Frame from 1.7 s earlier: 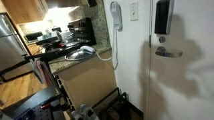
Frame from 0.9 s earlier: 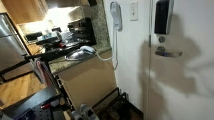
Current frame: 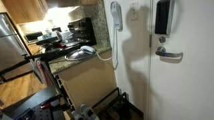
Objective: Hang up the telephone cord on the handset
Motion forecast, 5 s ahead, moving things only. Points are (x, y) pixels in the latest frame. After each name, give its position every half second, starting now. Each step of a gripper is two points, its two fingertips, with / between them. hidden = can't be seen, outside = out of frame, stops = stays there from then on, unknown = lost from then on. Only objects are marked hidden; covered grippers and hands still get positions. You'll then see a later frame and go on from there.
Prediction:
gripper: outside outside outside outside (107, 2)/(97, 11) (108, 11)/(98, 18) (108, 16)/(97, 19) (106, 19)/(96, 19) (104, 22)/(94, 22) (104, 22)/(94, 22) (107, 17)/(97, 19)

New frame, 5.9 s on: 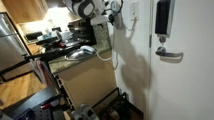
gripper: (113, 25)/(104, 27) (111, 32)/(102, 33) (111, 33)/(102, 34) (110, 38)/(101, 39) (112, 39)/(104, 41) (115, 40)/(107, 41) (115, 40)/(107, 42) (118, 41)/(110, 43) (117, 41)/(110, 44) (117, 42)/(110, 44) (117, 42)/(112, 43)

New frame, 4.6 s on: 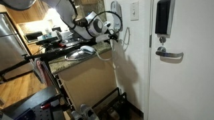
white coiled telephone cord: (111, 48) (111, 48) (110, 47) (109, 43) (107, 36) (105, 34) (104, 33) (103, 31) (103, 29) (103, 24) (103, 23)
gripper: (117, 41)/(110, 43) (117, 42)/(112, 43) (114, 42)/(113, 42) (110, 33)/(109, 34) (106, 25)/(105, 26) (102, 20)/(101, 21) (100, 20)/(99, 21) (99, 19)/(98, 20) (100, 13)/(100, 15) (103, 6)/(102, 8) (102, 7)/(102, 9)

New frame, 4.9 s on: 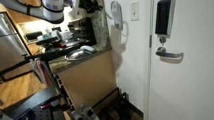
white coiled telephone cord: (103, 23) (103, 21) (103, 19) (102, 18) (102, 18) (102, 15) (103, 15) (102, 15) (102, 15) stops
gripper: (102, 7)/(102, 9) (102, 3)/(102, 5) outside outside outside outside outside outside outside outside outside

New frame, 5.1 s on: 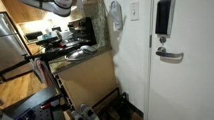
white coiled telephone cord: (103, 17) (104, 18) (106, 20) (106, 21) (106, 21) (107, 20) (108, 19) stops
gripper: outside (104, 1)/(103, 2) outside outside outside outside outside outside outside outside outside

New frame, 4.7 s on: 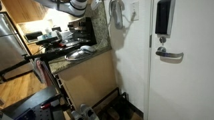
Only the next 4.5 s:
white coiled telephone cord: (109, 20) (109, 19) (109, 19) (109, 19) (110, 19) (110, 18) (110, 21) (110, 37) (111, 49) (110, 48)
gripper: outside outside outside outside outside outside outside (114, 7)/(107, 10) (113, 10)/(106, 13) (108, 12)/(105, 13)

